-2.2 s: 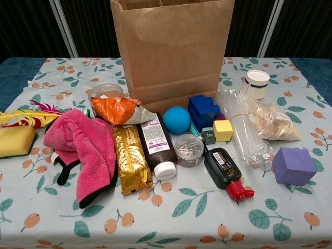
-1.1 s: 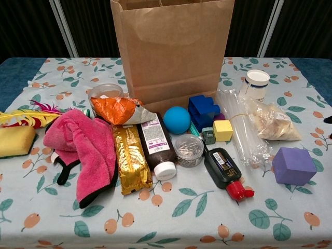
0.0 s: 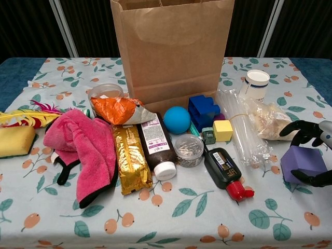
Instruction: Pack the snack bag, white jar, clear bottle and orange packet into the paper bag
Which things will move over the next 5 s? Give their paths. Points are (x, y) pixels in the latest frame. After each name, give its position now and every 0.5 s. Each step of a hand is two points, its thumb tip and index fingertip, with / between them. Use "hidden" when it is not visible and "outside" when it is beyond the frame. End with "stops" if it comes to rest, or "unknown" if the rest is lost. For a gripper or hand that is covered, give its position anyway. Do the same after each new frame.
purple foam cube: (303, 165) (313, 141) hidden hidden hidden hidden hidden hidden hidden hidden hidden
clear bag of pale snacks: (271, 121) (271, 121) (271, 121) (271, 121) (271, 121) (271, 121) (271, 121) (271, 121) (271, 121) (275, 120) (300, 55)
right robot hand: (290, 172)/(280, 135) (301, 148)/(290, 109) outside outside outside outside (308, 125)/(292, 63) (294, 132)/(278, 73) (271, 145)/(255, 91) (273, 135)/(265, 101) (299, 74)/(296, 29)

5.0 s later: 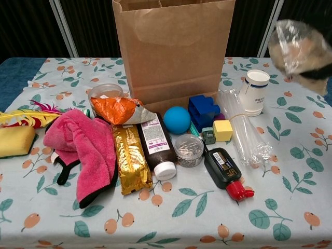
clear bag of pale snacks: (300, 55) hidden hidden hidden (182, 2) hidden hidden hidden hidden hidden hidden
right robot hand: (299, 74)/(296, 29) outside outside outside outside outside outside (286, 73)/(280, 25) (264, 92)/(253, 54) (255, 96)/(244, 64) (253, 89)/(245, 68)

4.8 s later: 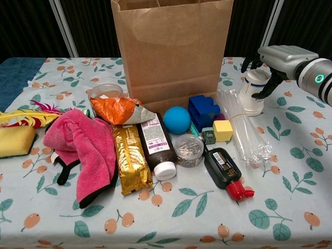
white paper cups with blue stripe: (254, 92) (253, 64) (246, 1) hidden hidden hidden hidden hidden hidden hidden hidden
right robot hand: (252, 96)/(242, 72) (254, 83)/(247, 63) outside outside outside outside (326, 68)/(292, 36) (294, 122)/(246, 97) (265, 128)/(225, 101) (260, 132)/(219, 107) (257, 132)/(229, 115)

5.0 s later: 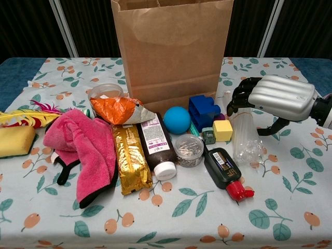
bundle of clear plastic straws: (244, 128) (254, 116) (265, 39) hidden hidden (182, 1) (150, 5) (136, 10) stops
right robot hand: (257, 132)/(229, 115) (268, 122)/(249, 111) (280, 51)/(262, 28) outside outside outside outside outside outside outside outside
left robot hand: outside outside outside outside outside outside outside outside outside (23, 154)/(61, 82) (74, 149)/(108, 94)

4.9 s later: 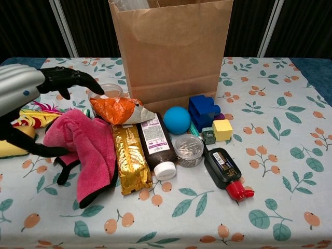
orange snack packet: (121, 110) (121, 110) (121, 110) (121, 110) (121, 110) (121, 111) (119, 110) (107, 107) (87, 83) (25, 1) hidden
left robot hand: (68, 151)/(103, 93) (96, 141)/(127, 96) (107, 138)/(137, 102) (109, 136)/(139, 107) (115, 132)/(142, 108) (116, 131)/(140, 110) (121, 126)/(132, 114) (117, 118)/(114, 110) (101, 83)/(87, 77) outside outside

